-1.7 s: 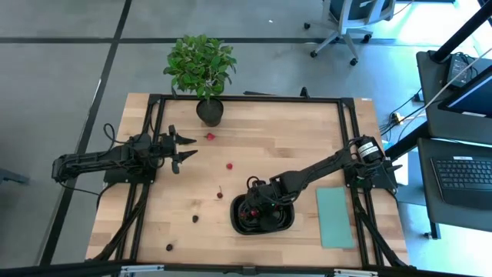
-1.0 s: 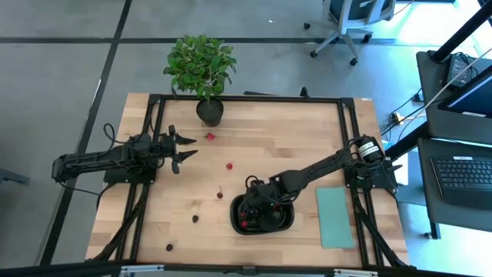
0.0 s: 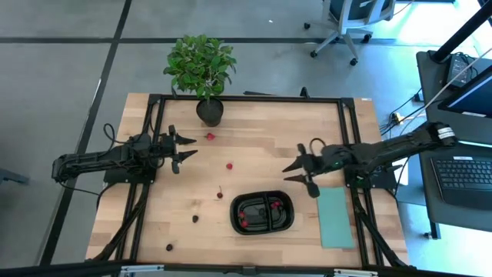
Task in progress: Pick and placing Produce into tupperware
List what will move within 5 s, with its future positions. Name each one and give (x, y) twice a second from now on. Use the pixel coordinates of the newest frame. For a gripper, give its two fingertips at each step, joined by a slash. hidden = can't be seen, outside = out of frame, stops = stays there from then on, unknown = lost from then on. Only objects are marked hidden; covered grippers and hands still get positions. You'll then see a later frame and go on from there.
robot's left gripper: (197, 142)/(198, 150) (197, 143)/(198, 151) (197, 141)/(197, 154) (203, 148)/(203, 162) (221, 179)/(215, 192) (227, 190)/(223, 202) (225, 188)/(221, 200) (224, 189)/(220, 200) (221, 191)/(219, 200) (223, 194)/(222, 198) (241, 185)/(240, 189)
robot's right gripper: (284, 180)/(282, 173) (295, 168)/(294, 161) stops

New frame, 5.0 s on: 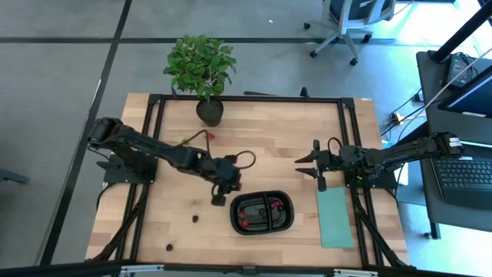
robot's left gripper: (241, 185)/(240, 189) (262, 182)/(260, 187) (279, 194)/(277, 198) (279, 205)/(277, 209) (277, 205)/(275, 209) (278, 205)/(276, 209) (279, 203)/(275, 210) (264, 190)/(261, 199) (242, 161)/(240, 170) (231, 160)/(231, 168) (229, 163)/(229, 170)

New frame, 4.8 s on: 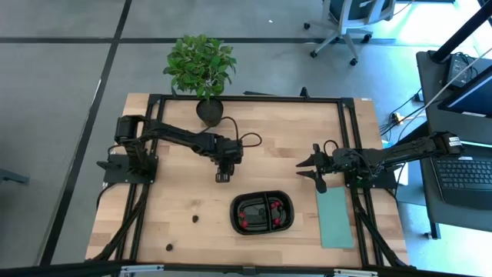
robot's left gripper: (231, 162)/(230, 170) (229, 163)/(230, 171) (231, 163)/(231, 170) (231, 164)/(231, 168) (235, 166)/(235, 170) (253, 179)/(251, 184) (257, 204)/(254, 210) (257, 206)/(254, 211) stops

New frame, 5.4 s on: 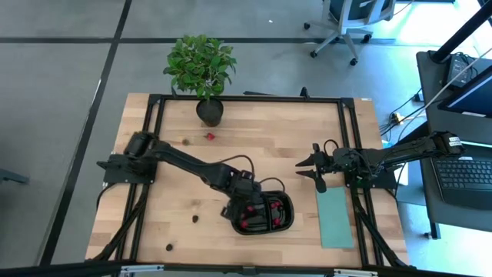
robot's left gripper: (247, 197)/(243, 206) (216, 177)/(219, 187) (192, 199)/(199, 205) (192, 212)/(201, 216) (194, 215)/(202, 219) (193, 216)/(201, 220) (195, 216)/(203, 221) (192, 217)/(200, 222) (194, 218)/(199, 222) (196, 217)/(199, 220) (227, 216)/(227, 220)

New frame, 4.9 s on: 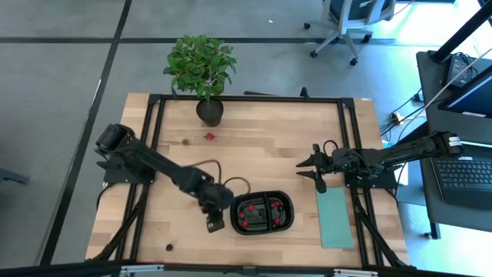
robot's left gripper: (219, 219)/(220, 223) (253, 202)/(252, 207) (252, 205)/(251, 210) (252, 206)/(251, 211) (253, 206)/(252, 211) (249, 209)/(247, 216) (224, 202)/(225, 212) (197, 210)/(202, 219) (198, 213)/(203, 222) (185, 231)/(192, 239) (173, 240)/(181, 248)

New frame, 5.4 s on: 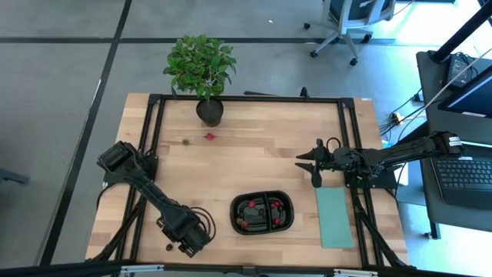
dark blackberry: (169, 247) (169, 247) (174, 252) (179, 257) hidden hidden hidden hidden hidden hidden hidden
robot's left gripper: (173, 239)/(181, 247) (175, 240)/(180, 245) (177, 243)/(177, 243) (187, 253)/(187, 253) (236, 231)/(236, 231) (271, 198)/(271, 198) (278, 191)/(278, 191) (278, 200)/(278, 200) stops

